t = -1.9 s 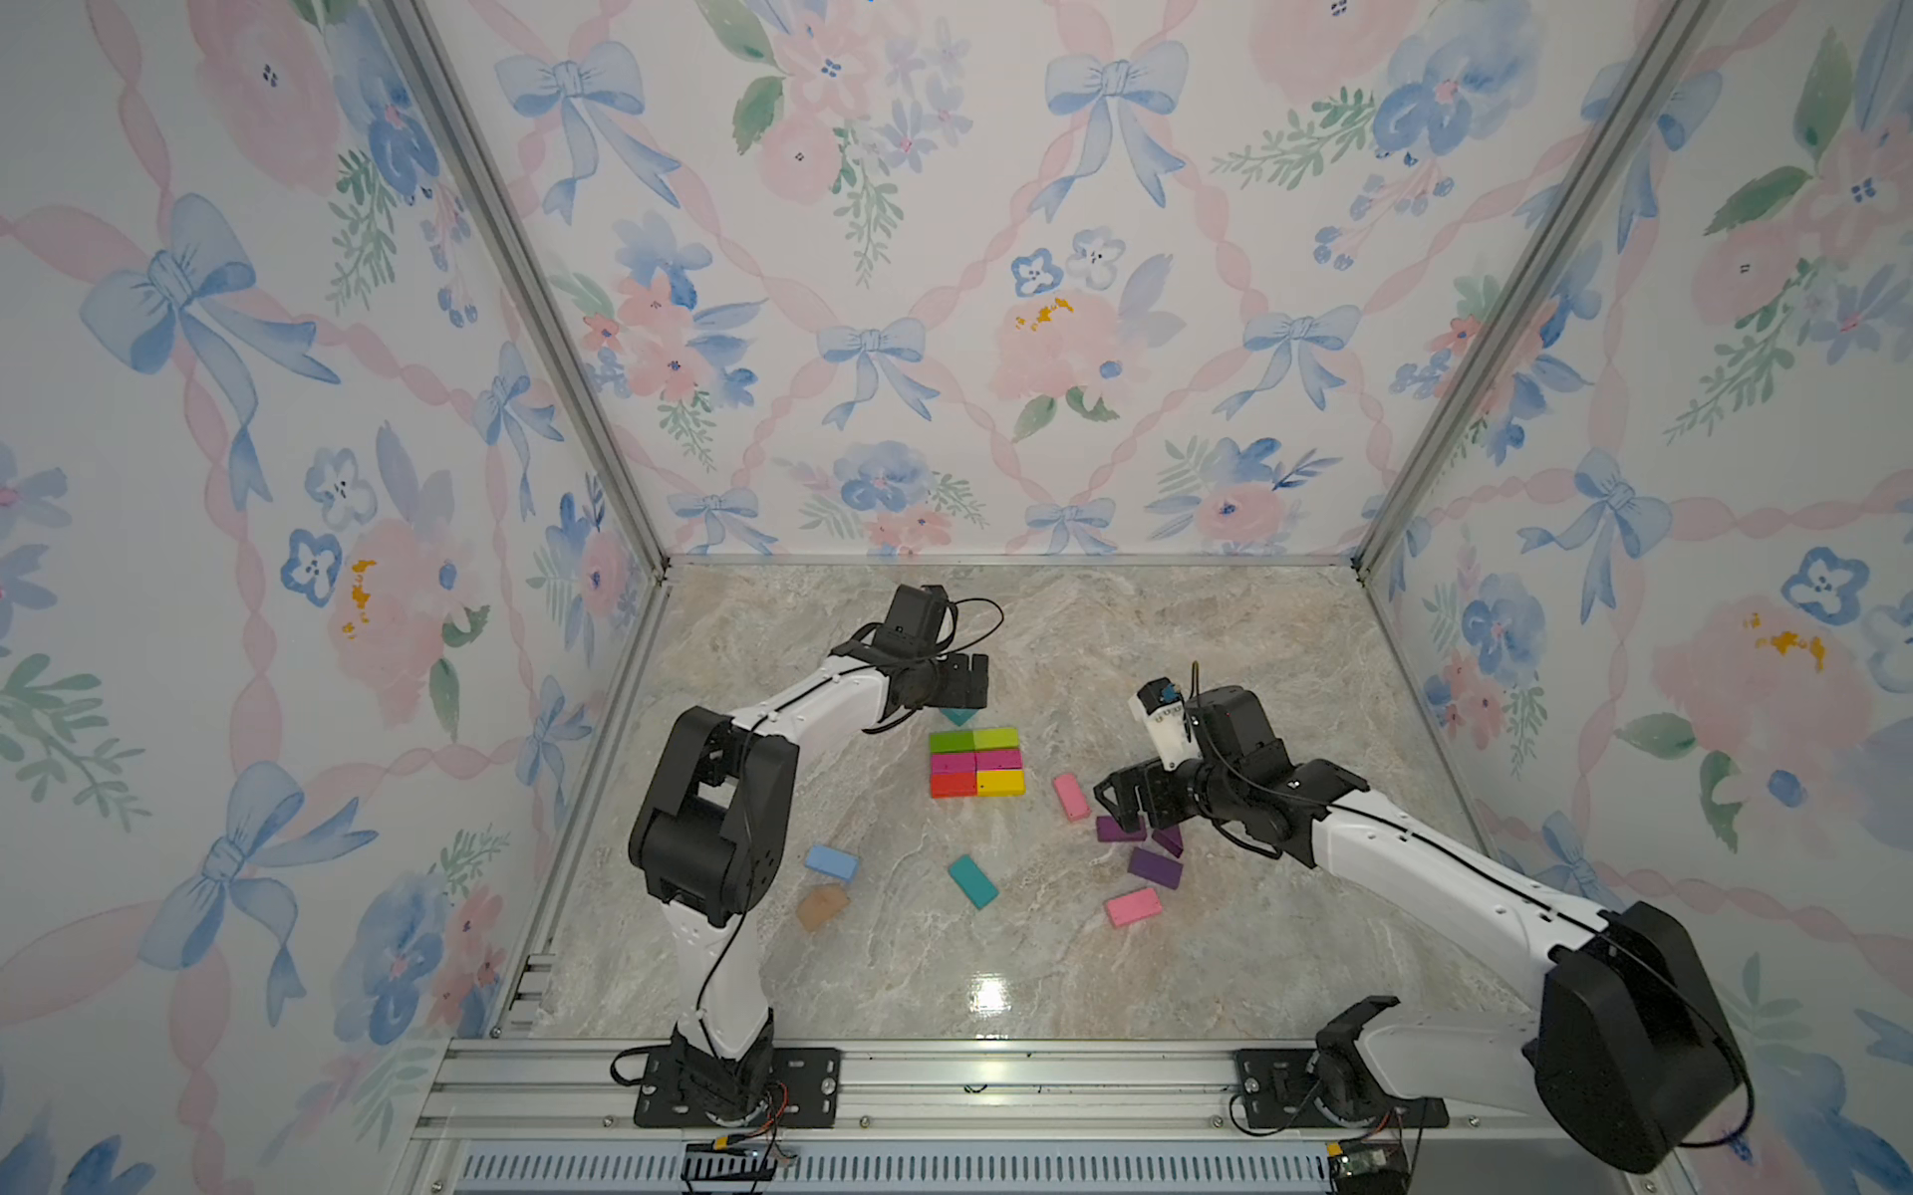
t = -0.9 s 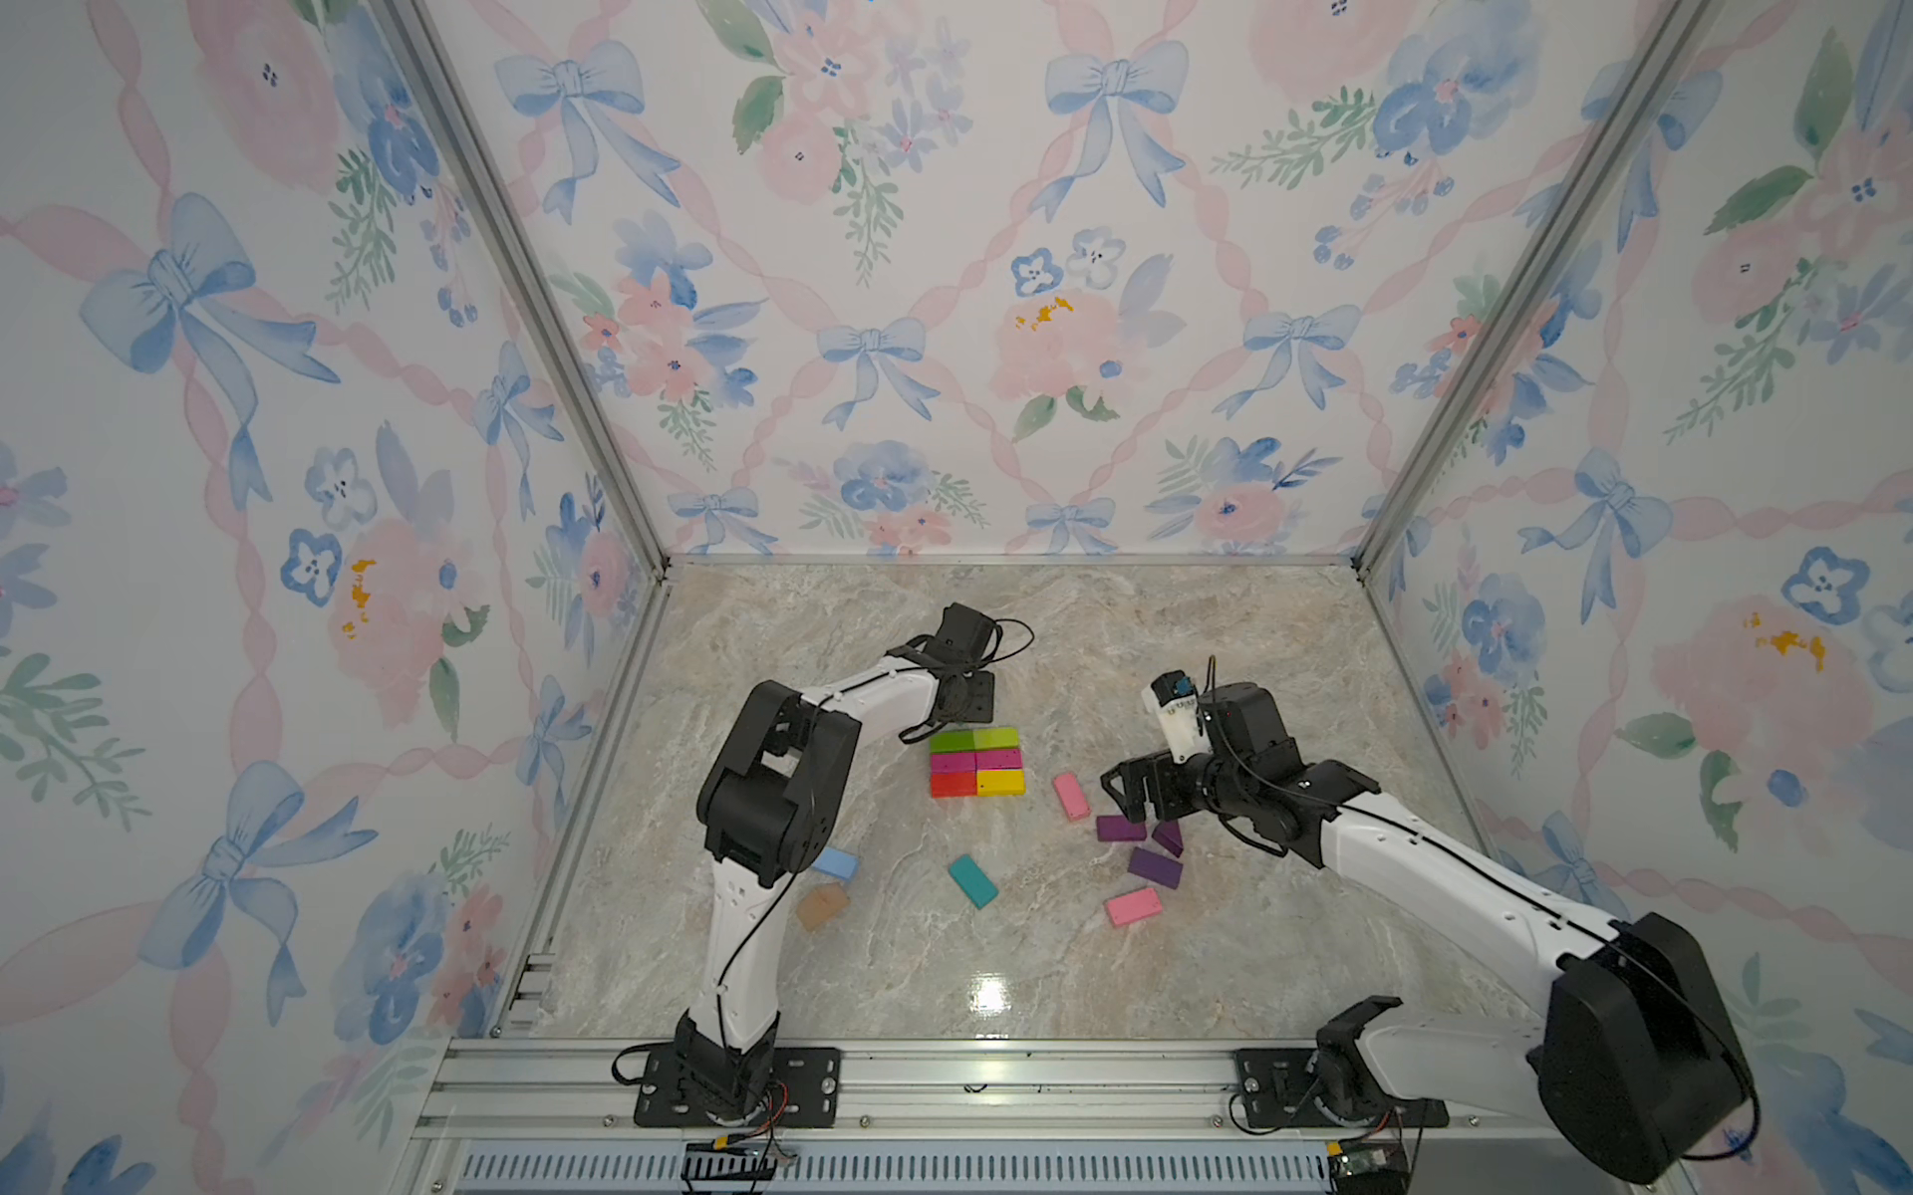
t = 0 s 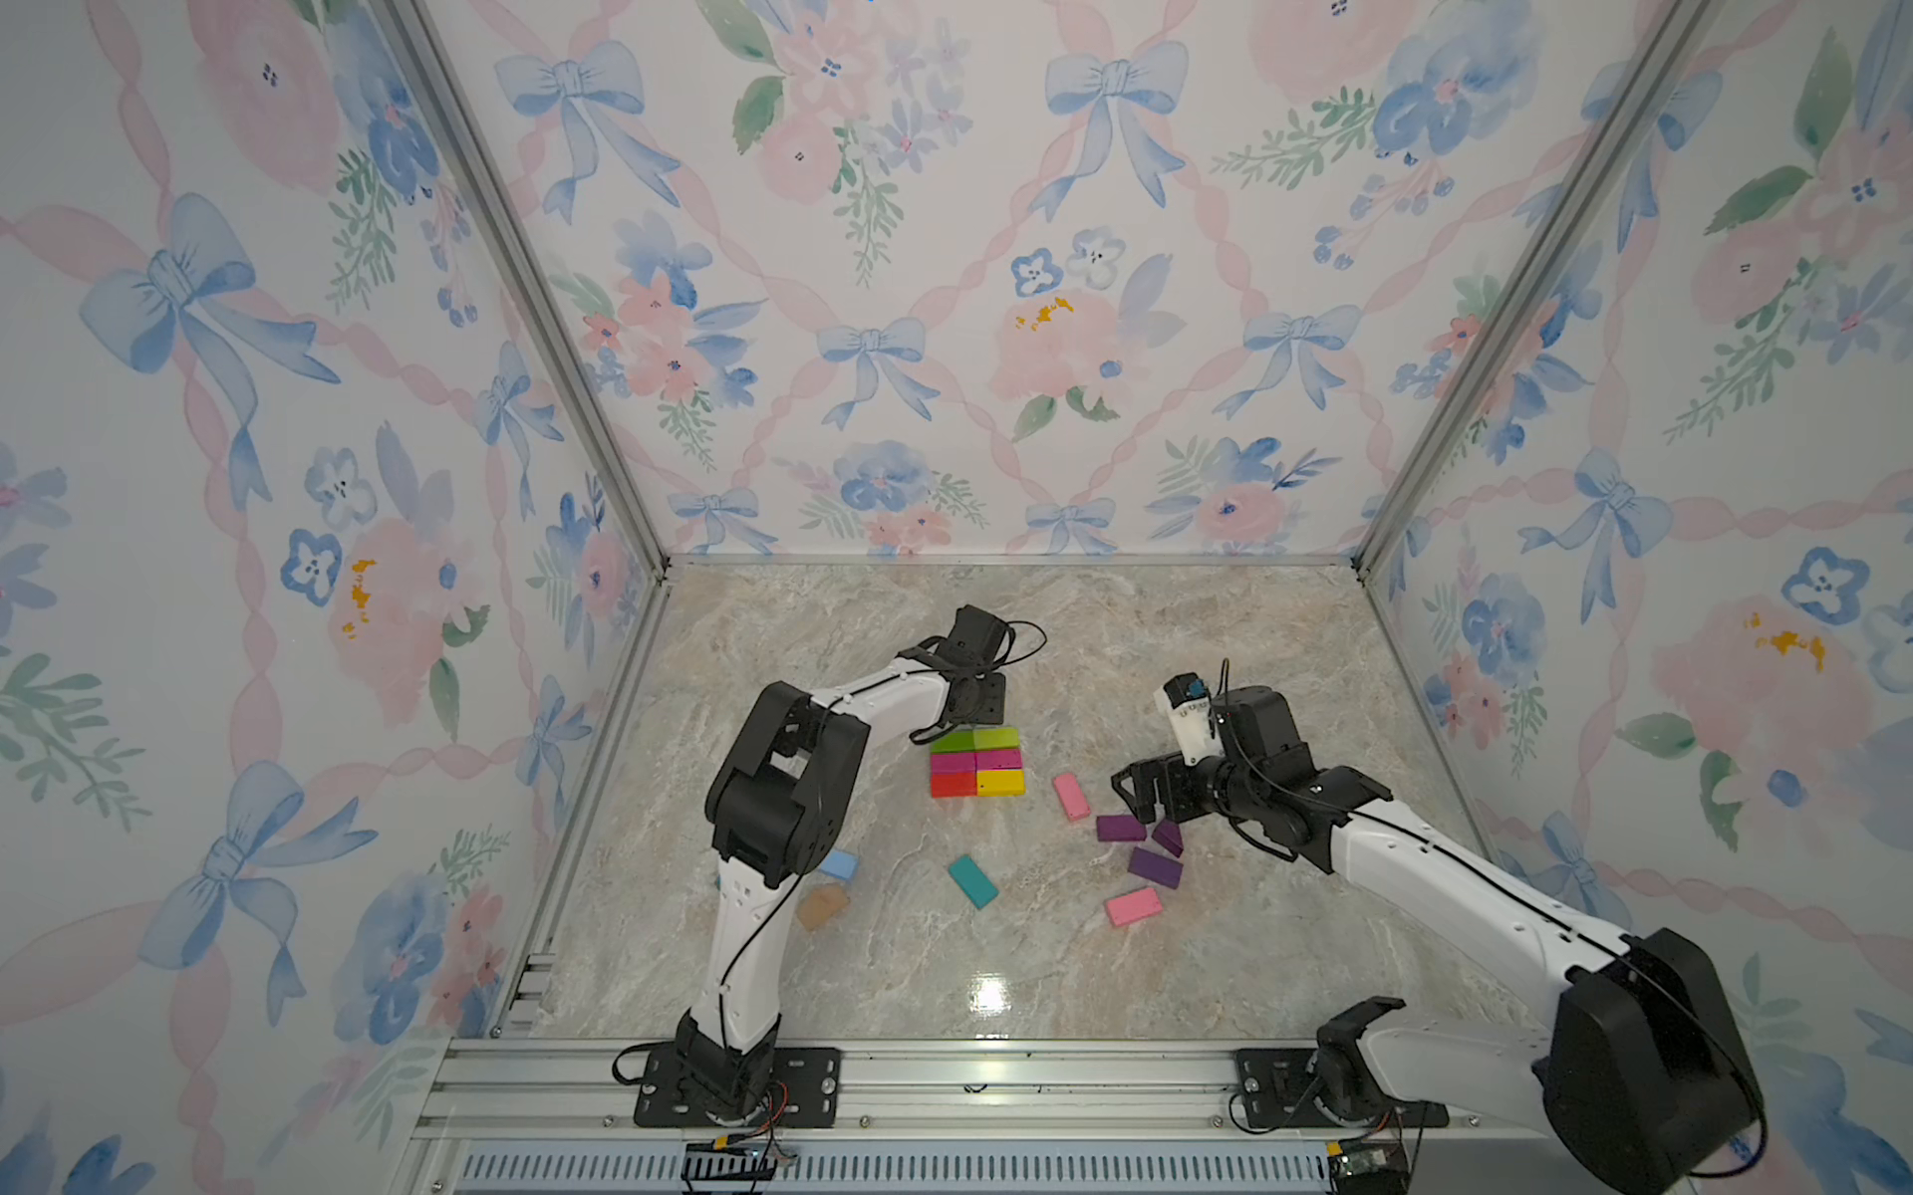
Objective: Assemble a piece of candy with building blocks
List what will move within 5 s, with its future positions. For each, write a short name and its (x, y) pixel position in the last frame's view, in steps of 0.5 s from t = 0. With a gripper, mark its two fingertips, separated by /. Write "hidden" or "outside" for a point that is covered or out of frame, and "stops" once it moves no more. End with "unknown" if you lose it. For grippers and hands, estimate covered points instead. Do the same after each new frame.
tan wooden triangular block: (822, 902) (822, 902) (822, 902) (822, 902) (822, 902) hidden hidden hidden hidden hidden (959, 863)
robot's left gripper: (955, 701)/(995, 703) (944, 690)/(1005, 691) (832, 773)/(904, 765) (807, 823)/(880, 805) (795, 871)/(865, 840) (832, 896)/(899, 863) (839, 925)/(899, 904) (843, 933)/(871, 923) (847, 919)/(877, 910) (879, 891)/(903, 885) (950, 853)/(971, 851)
robot's right gripper: (1115, 781)/(1178, 764) (1126, 777)/(1190, 759) (1077, 824)/(1136, 790) (1002, 880)/(1052, 836) (986, 891)/(1026, 841) (993, 885)/(1031, 837) (1011, 881)/(1051, 832) (1022, 886)/(1062, 837) (1031, 897)/(1070, 849) (1029, 908)/(1065, 852) (1008, 916)/(1035, 843)

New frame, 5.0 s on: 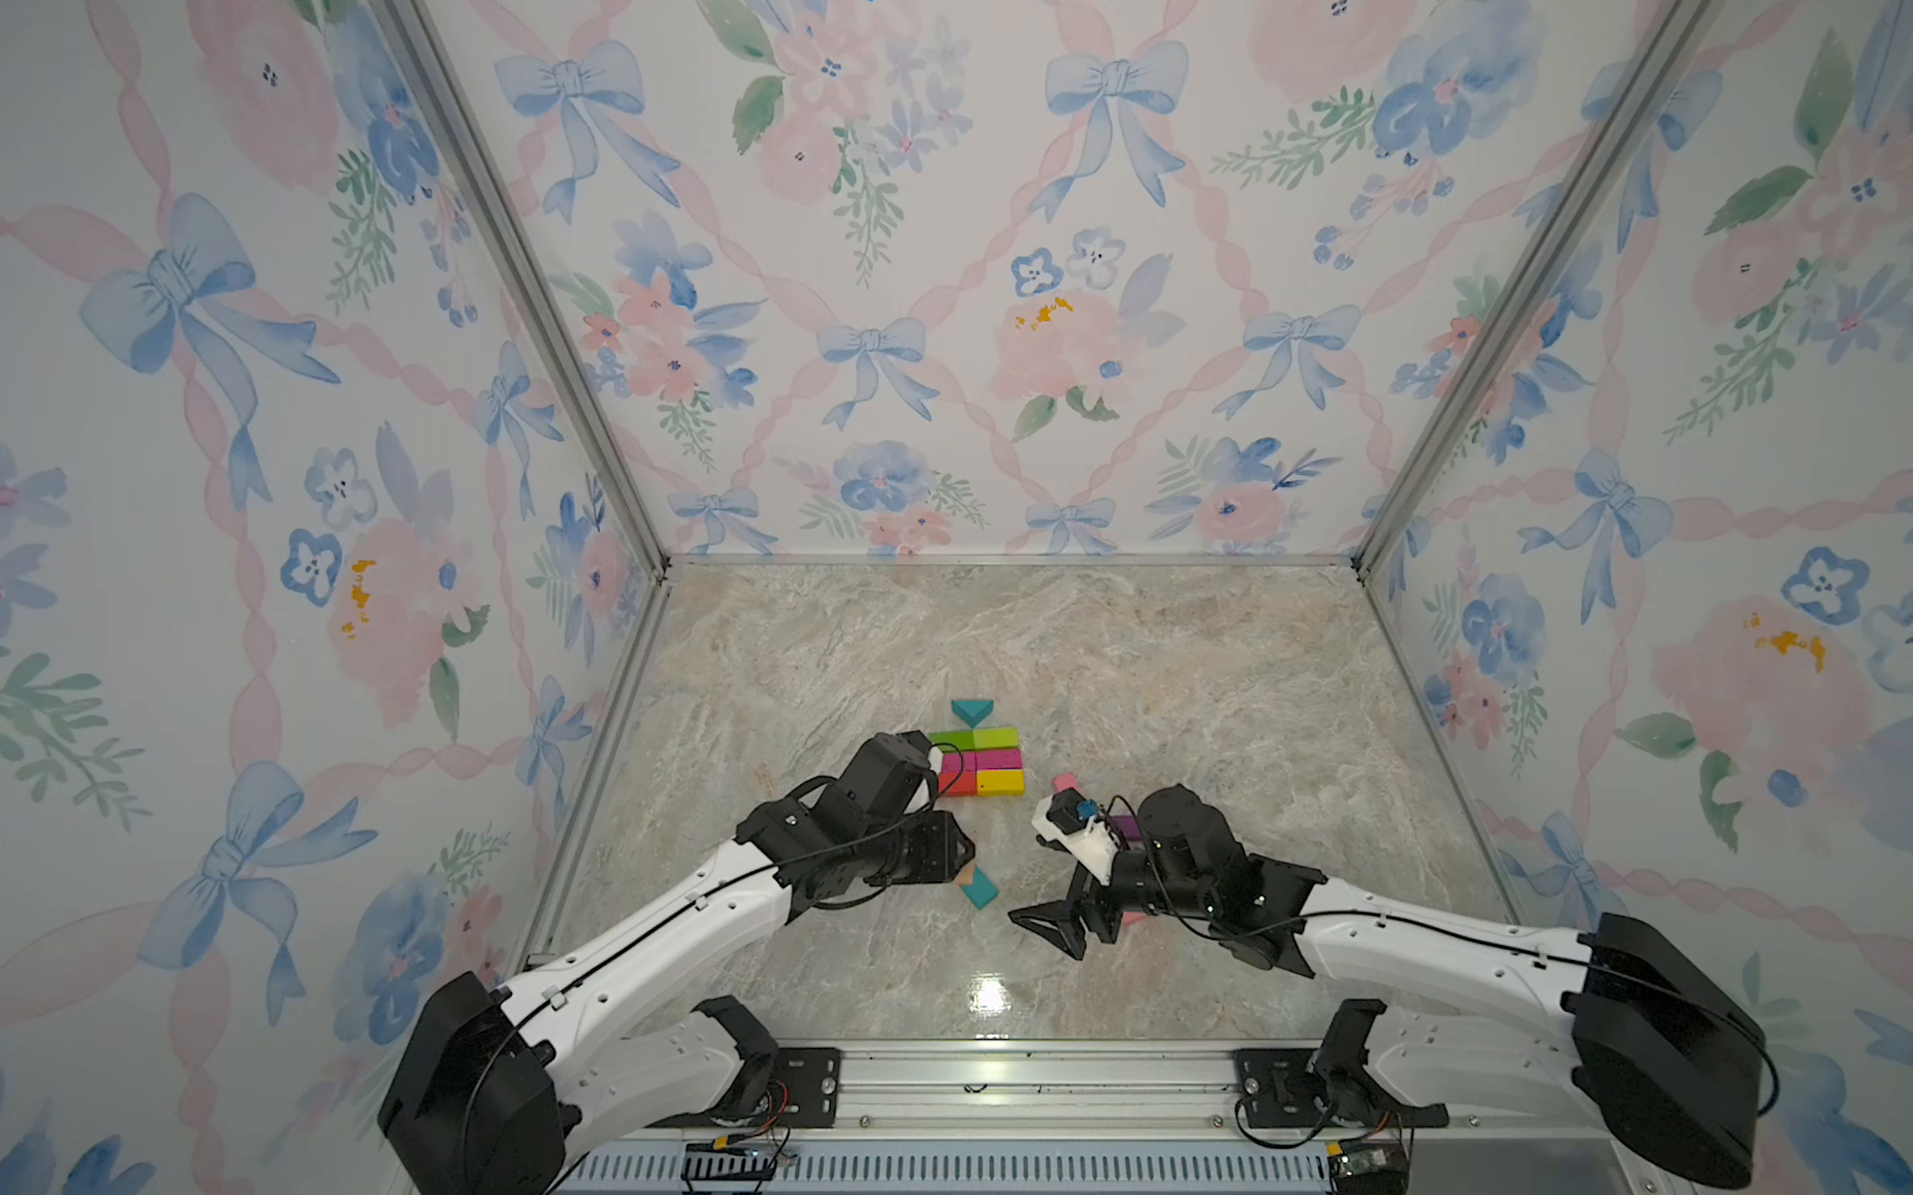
robot's left gripper: (949, 853)/(971, 851) (955, 848)/(974, 846) (956, 860)/(974, 858) (952, 854)/(969, 852) (954, 853)/(971, 850) (955, 851)/(971, 849) (954, 849)/(971, 846) (937, 836)/(965, 830) (873, 792)/(914, 781) stops
robot's right gripper: (1010, 916)/(1037, 843) (969, 899)/(995, 824) (957, 884)/(982, 809) (956, 897)/(978, 823) (954, 884)/(975, 815) (952, 881)/(969, 825) (952, 877)/(966, 830) (953, 868)/(972, 825) (968, 821)/(1003, 797) (957, 823)/(997, 814) (960, 831)/(1001, 824)

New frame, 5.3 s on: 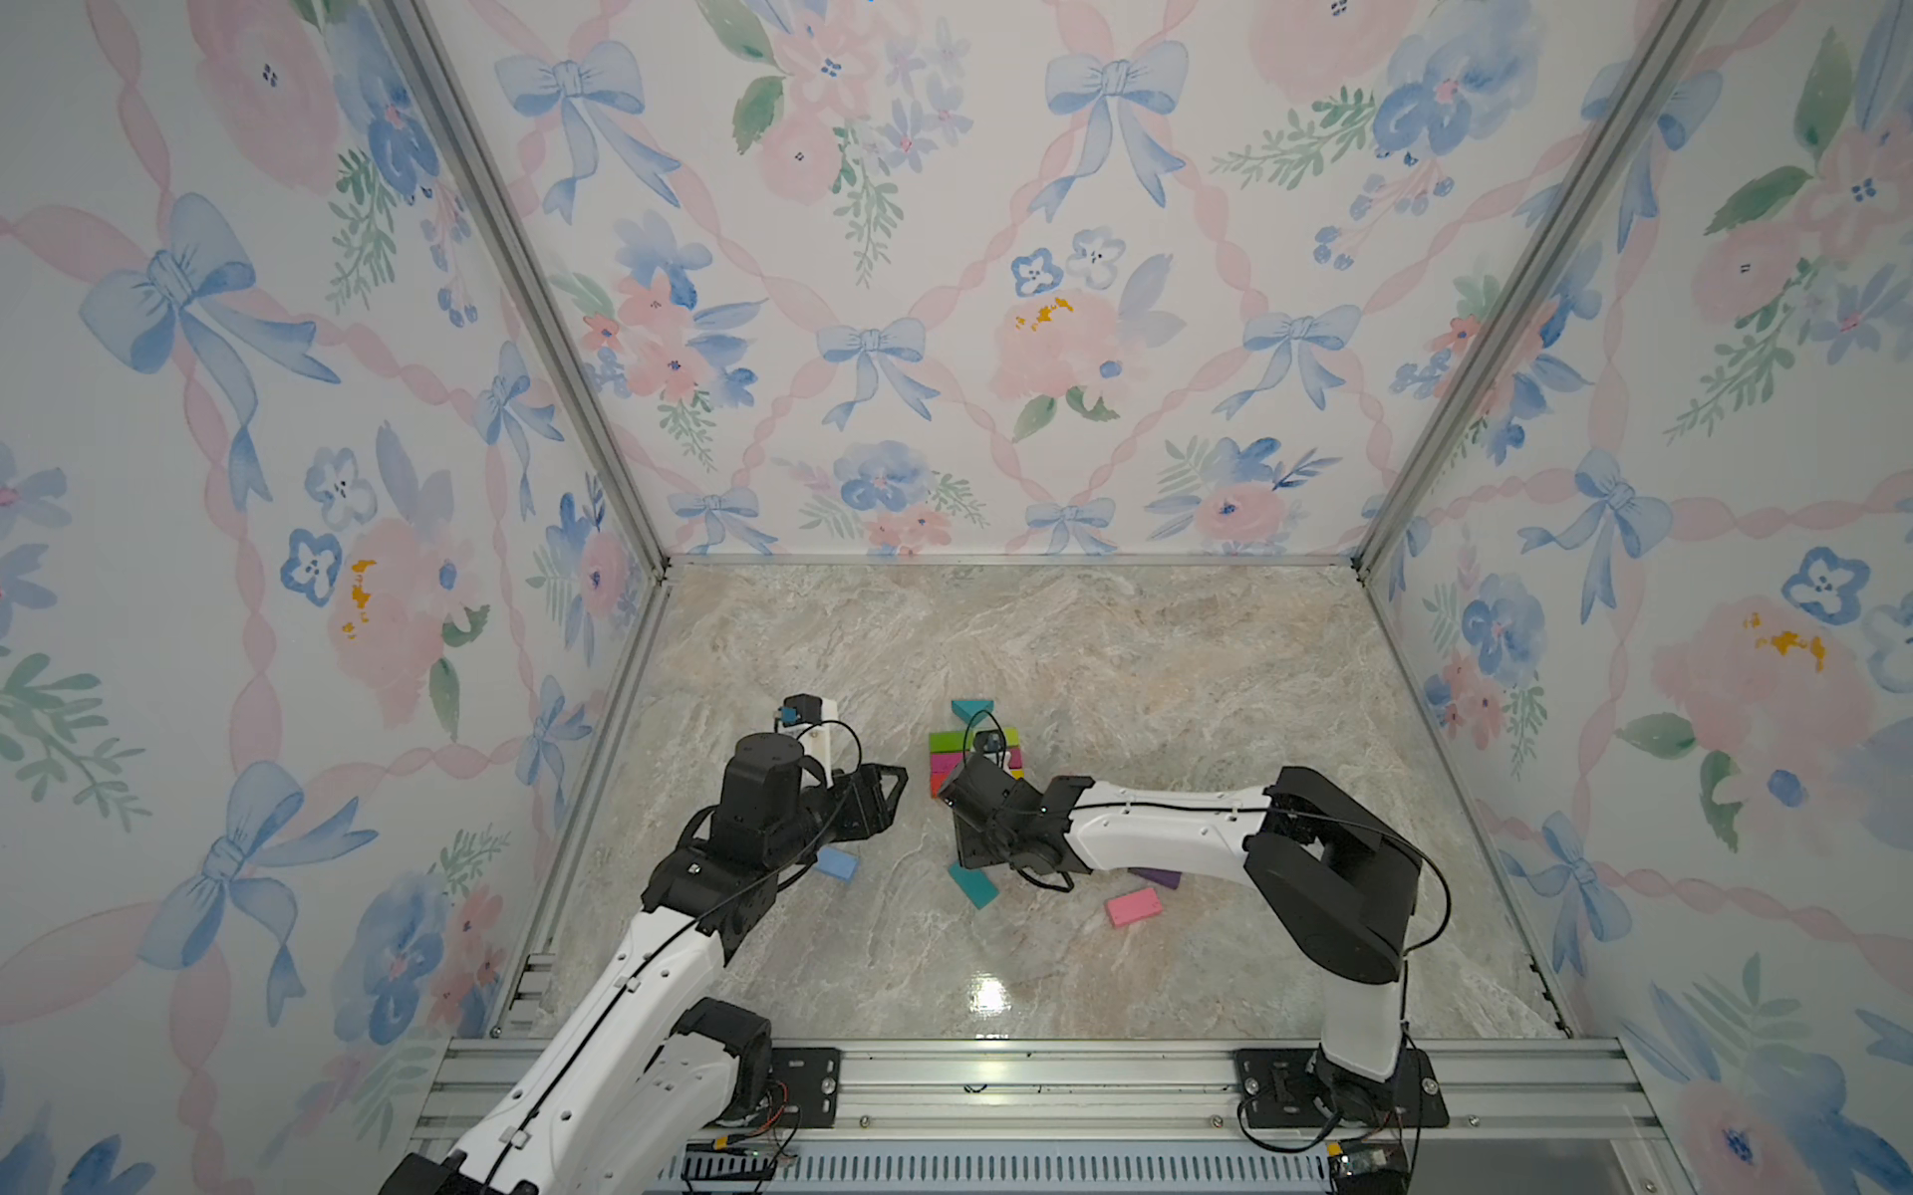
robot's right gripper: (961, 833)/(1002, 826) (953, 835)/(1012, 826) (948, 860)/(1012, 845) (930, 863)/(991, 849) (921, 851)/(980, 839) (926, 839)/(984, 827) (926, 839)/(984, 827) (926, 837)/(988, 820) (991, 835)/(1058, 814) (980, 846)/(1037, 821) (958, 847)/(1012, 823)

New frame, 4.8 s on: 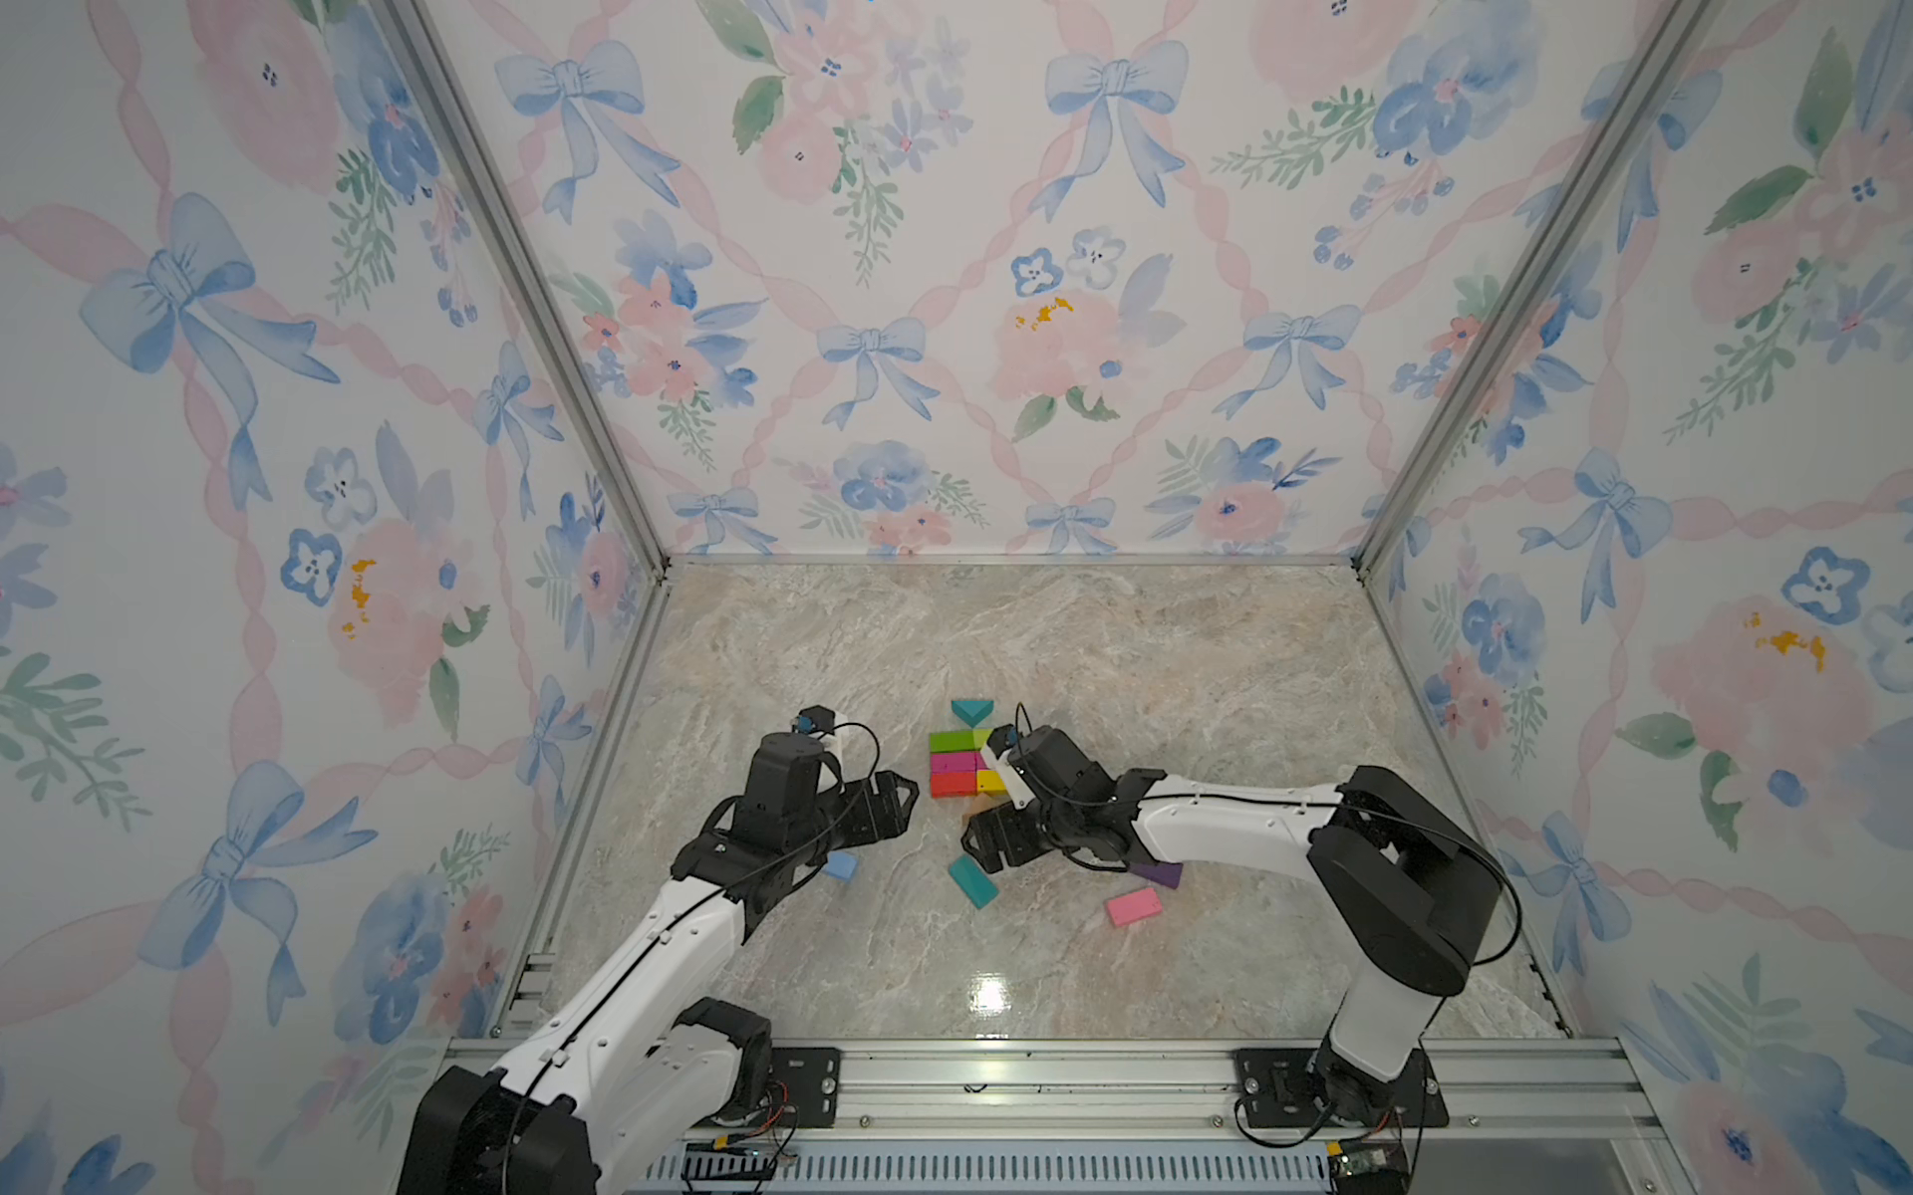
robot's left gripper: (859, 801)/(916, 789) (859, 801)/(916, 789) (859, 801)/(916, 789) (859, 801)/(916, 789) (859, 801)/(917, 789) (859, 802)/(917, 790) (887, 797)/(952, 794) (930, 802)/(996, 811) (935, 789)/(1002, 797) stops
robot's right gripper: (964, 844)/(1018, 820) (950, 845)/(1004, 821) (948, 860)/(1003, 833) (929, 865)/(984, 838) (926, 853)/(981, 828) (927, 850)/(981, 826) (1017, 802)/(1078, 779) (1057, 808)/(1109, 781) (1067, 796)/(1082, 786) (1069, 744)/(1076, 729) (1072, 759)/(1081, 724)

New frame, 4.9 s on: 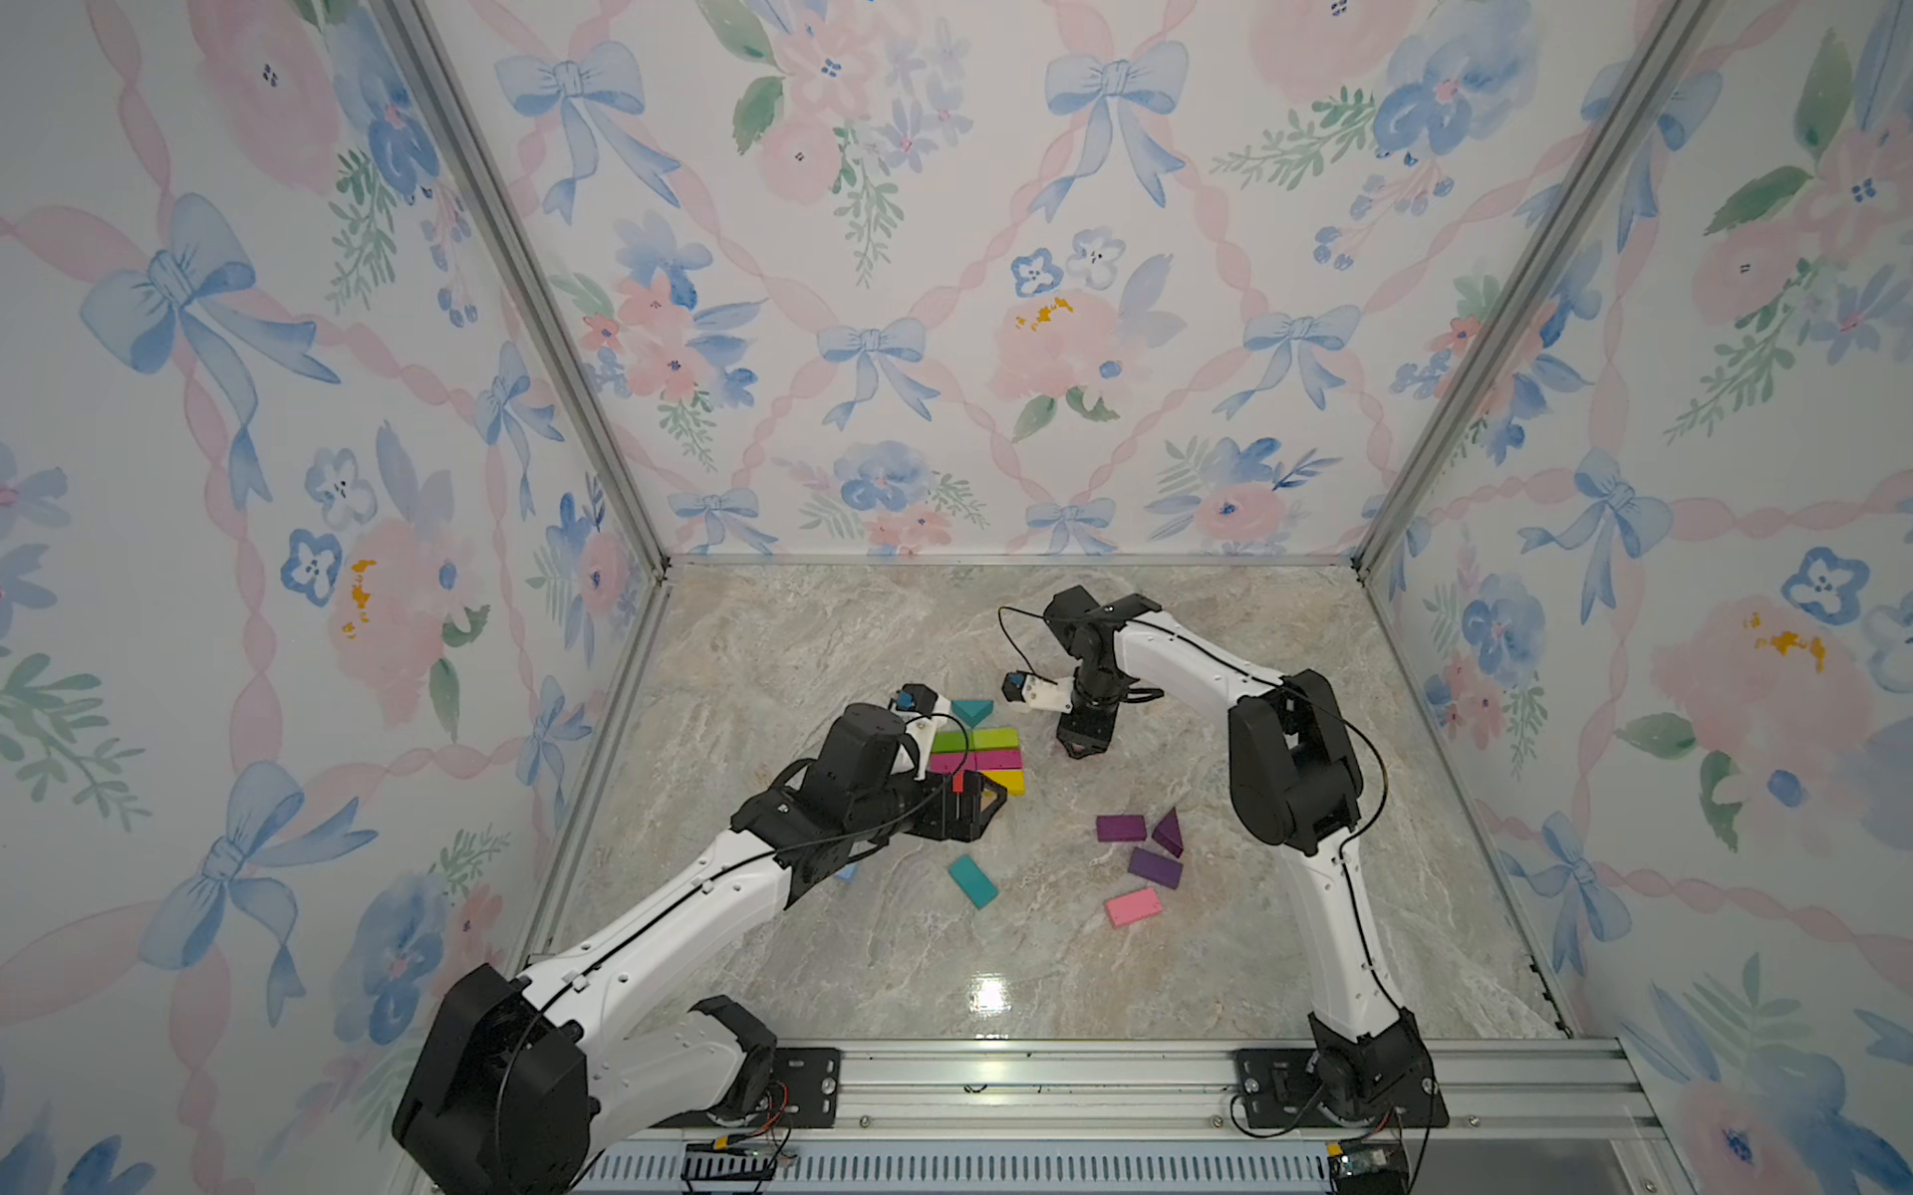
light blue rectangular block: (831, 863) (831, 863) (831, 863) hidden hidden hidden hidden hidden hidden hidden (1136, 741)
robot's left gripper: (940, 784)/(1004, 794) (851, 774)/(921, 760) (796, 853)/(864, 815) (799, 890)/(850, 854) (823, 869)/(837, 861) (937, 745)/(956, 746) (1135, 691)/(1148, 707) (1156, 756)/(1162, 774) (1138, 739)/(1144, 756) (1142, 721)/(1153, 751) (1084, 667)/(1138, 721)
robot's right gripper: (1074, 756)/(1081, 729) (1065, 750)/(1097, 703) (1006, 829)/(1055, 783) (1015, 809)/(1065, 769) (1065, 776)/(1118, 743) (1158, 746)/(1222, 738) (1233, 731)/(1298, 749) (1260, 730)/(1325, 756) (1255, 739)/(1319, 765) (1256, 744)/(1321, 768) (1181, 763)/(1250, 752)

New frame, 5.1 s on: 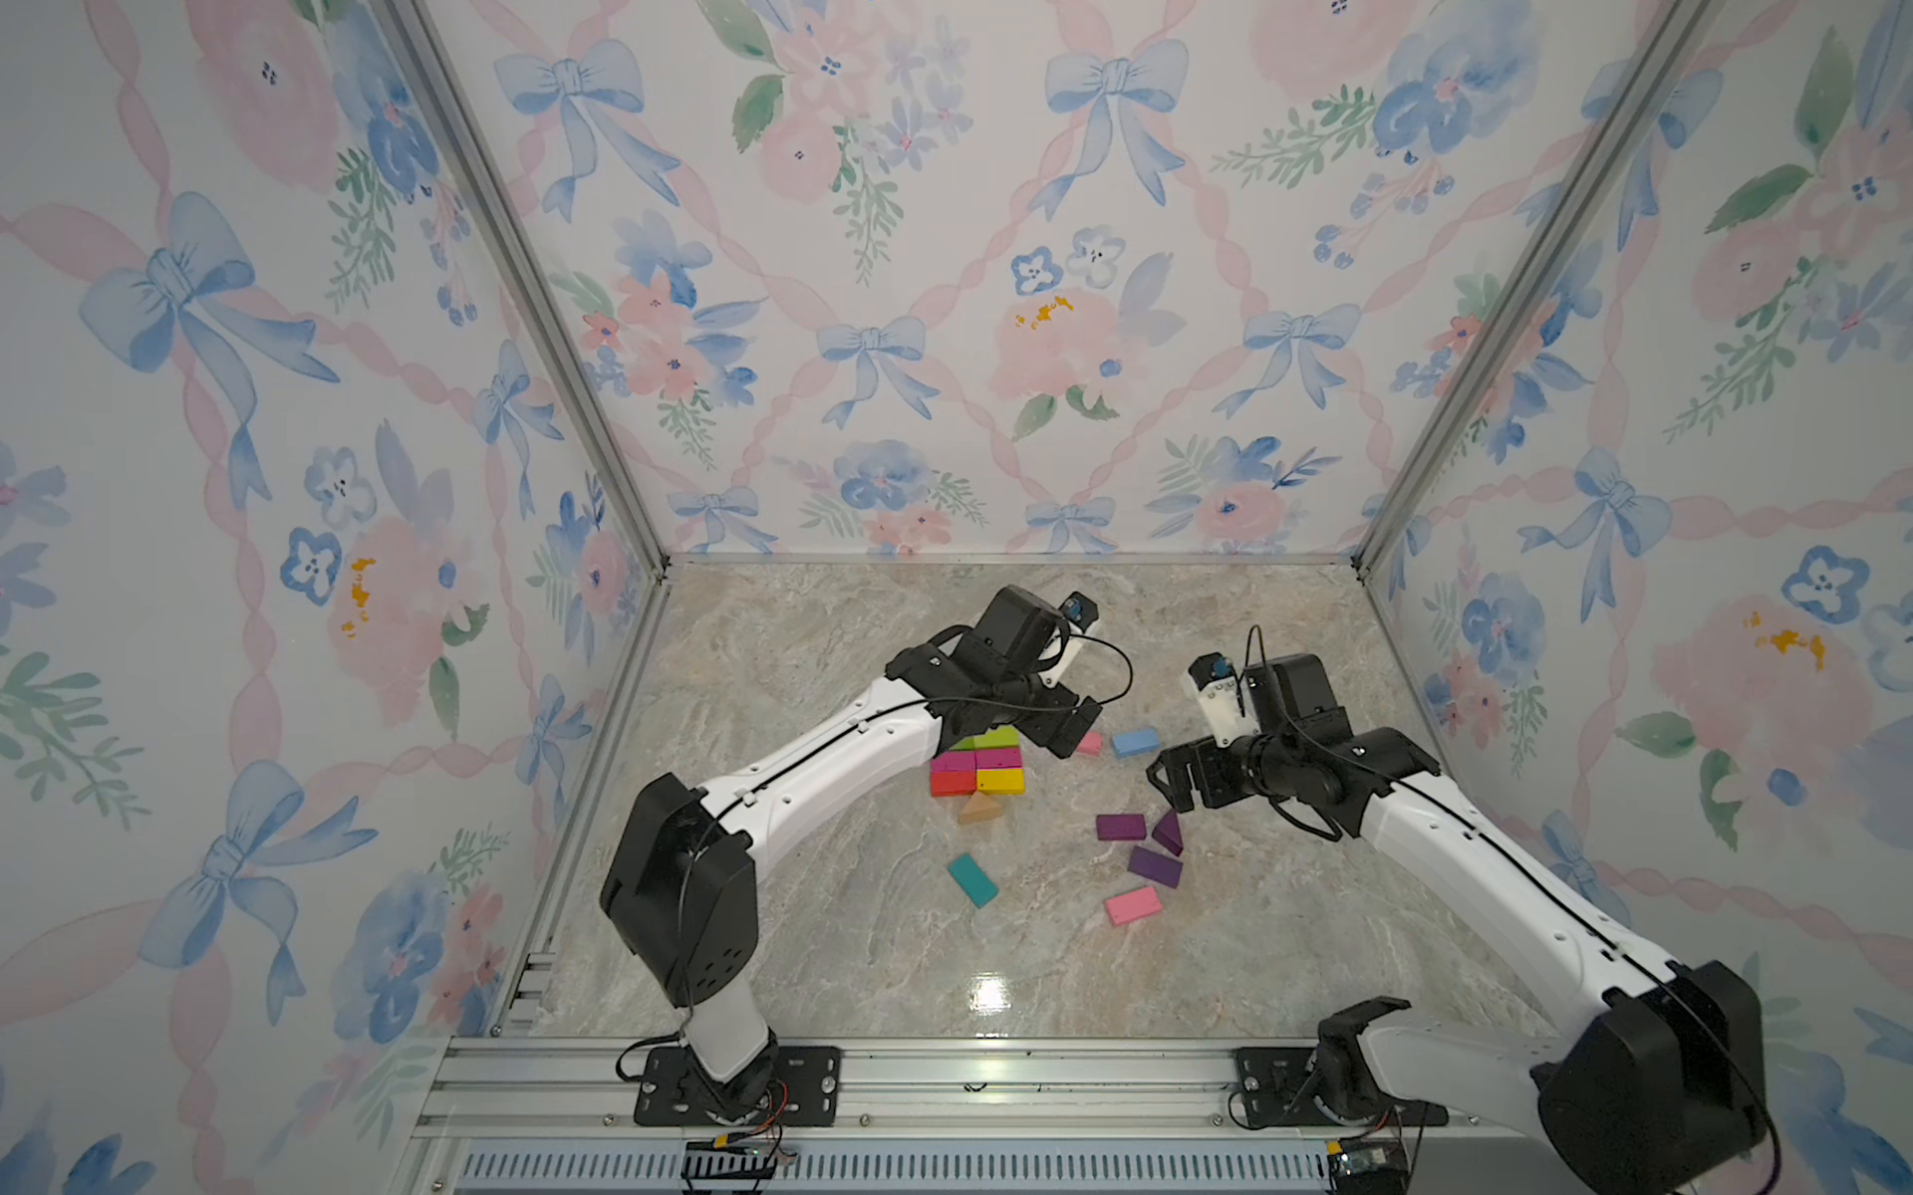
purple rectangular block: (1121, 828) (1121, 828) (1118, 825) (1115, 822) (1090, 789) stops
dark violet rectangular block: (1154, 866) (1154, 866) (1154, 866) (1154, 866) (1154, 866) (1154, 866) (1154, 866) (1154, 866) (1157, 866) (1157, 840) (1139, 810)
robot's left gripper: (1035, 673)/(1096, 722) (920, 783)/(986, 817) (945, 791)/(1004, 826) (953, 791)/(1009, 828) (955, 788)/(1011, 824) (953, 789)/(1008, 826) (986, 813)/(1037, 857) (997, 810)/(1045, 857) (998, 806)/(1046, 854) (997, 801)/(1046, 846) (1000, 789)/(1050, 833)
robot's right gripper: (1151, 775)/(1217, 753) (1096, 826)/(1139, 774) (1112, 859)/(1140, 815) (1111, 831)/(1120, 812) (1083, 796)/(1091, 775) (1084, 809)/(1099, 768) (1134, 859)/(1152, 816) (1139, 873)/(1153, 840) (1148, 876)/(1158, 855) (1154, 854)/(1167, 838) (1125, 809)/(1137, 793)

